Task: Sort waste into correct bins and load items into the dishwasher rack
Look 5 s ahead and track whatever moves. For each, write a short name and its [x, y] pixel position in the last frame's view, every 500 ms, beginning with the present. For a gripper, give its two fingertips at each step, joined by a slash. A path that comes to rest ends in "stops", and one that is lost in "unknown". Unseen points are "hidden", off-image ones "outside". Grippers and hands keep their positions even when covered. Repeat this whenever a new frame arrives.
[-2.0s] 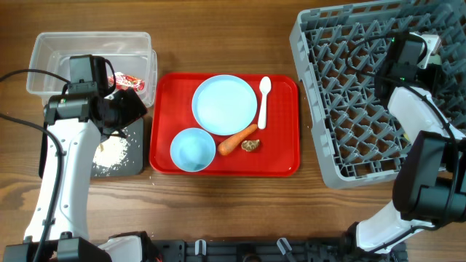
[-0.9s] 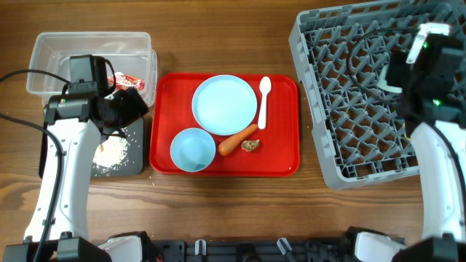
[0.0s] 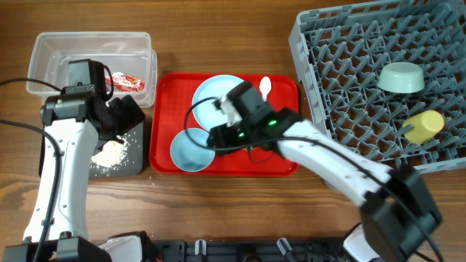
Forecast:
light blue bowl: [193, 150] [193, 150] [192, 150] [191, 150] [219, 125] [265, 84] [312, 43] hidden hidden hidden hidden
robot's right gripper: [207, 139]/[224, 133] [204, 135]/[218, 132] [211, 134]/[213, 133] [211, 136]/[213, 135] [212, 137]/[212, 137] [223, 112]/[223, 112] [355, 44]/[355, 44] outside outside outside outside

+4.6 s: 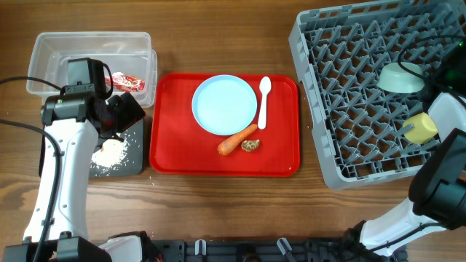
robot's right gripper: outside outside outside [429, 70]/[457, 73] [359, 115]/[372, 119] [337, 131]/[349, 133] [329, 130]/[342, 132] [328, 128]/[343, 131] [322, 75]/[339, 75] [256, 81]/[273, 77] [248, 95]/[261, 94]

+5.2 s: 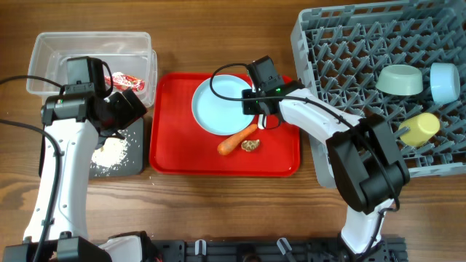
light blue plate: [224, 105] [218, 105] [273, 74] [343, 34] [375, 30] [375, 40] [373, 44] [371, 48] [369, 52] stops
robot's right gripper: [249, 97]/[257, 96] [250, 95]/[250, 95] [262, 64]/[263, 64] [369, 15]/[370, 15] [426, 23]/[427, 23] [405, 42]/[405, 42] [361, 53]/[374, 50] [318, 47]/[341, 41] [258, 77]/[275, 74] [258, 92]/[274, 92] [264, 94]/[272, 94]

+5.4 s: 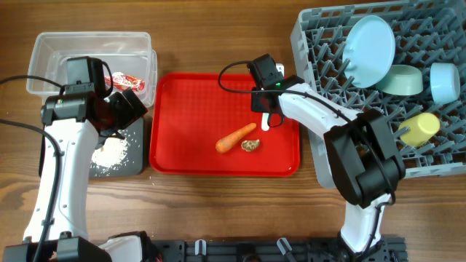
white plastic spoon: [266, 103] [279, 87] [311, 108] [334, 127] [326, 140] hidden [325, 140] stops
robot's left gripper: [108, 132]/[139, 110] [108, 132]/[139, 109] [108, 132]/[139, 110] [108, 132]/[139, 109] [109, 132]/[140, 109] [139, 116]/[174, 105] [197, 120]/[229, 134] [218, 134]/[239, 150] [223, 138]/[235, 147] [225, 141]/[231, 145] [216, 136]/[221, 139]
robot's right gripper: [268, 96]/[271, 96] [277, 76]/[281, 76] [332, 98]/[336, 97] [332, 114]/[336, 114] [327, 121]/[338, 120] [327, 100]/[355, 100] [327, 102]/[359, 102] [324, 105]/[355, 105] stops

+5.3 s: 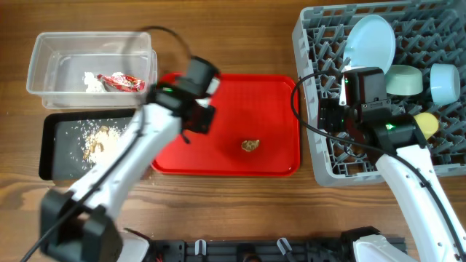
orange carrot: hidden hidden hidden [74, 156] [76, 164] stops
robot's left gripper: [190, 116]/[197, 118] [87, 120]/[93, 115] [65, 145]/[69, 139] [81, 160]/[85, 154] [79, 164]/[88, 151] [82, 164]/[96, 144] [154, 110]/[181, 103] [230, 126]/[256, 140] [242, 144]/[254, 152] [245, 146]/[248, 149] [206, 120]/[209, 121]
robot's right gripper: [324, 105]/[355, 105] [324, 105]/[355, 105] [324, 105]/[355, 105] [324, 105]/[355, 105] [324, 105]/[355, 105] [324, 105]/[355, 105] [325, 106]/[356, 109] [368, 107]/[401, 125] [375, 113]/[409, 132] [374, 112]/[407, 131] [368, 110]/[403, 129]

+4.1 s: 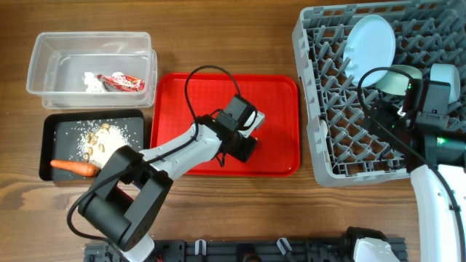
robot's left gripper: [243, 145]/[252, 151] [243, 146]/[246, 148] [186, 113]/[190, 113] [94, 119]/[98, 116] [79, 142]/[83, 137] [70, 155]/[86, 133] [98, 114]/[124, 96] [135, 144]/[168, 135] [117, 142]/[157, 141] [114, 157]/[157, 158] [116, 161]/[158, 162]
robot's right gripper: [375, 113]/[409, 132] [374, 112]/[407, 131] [366, 110]/[401, 129] [364, 111]/[398, 128] [364, 111]/[398, 128] [364, 111]/[398, 128] [340, 100]/[375, 109] [314, 118]/[350, 118] [330, 134]/[373, 130] [329, 142]/[372, 138] [329, 142]/[371, 138]

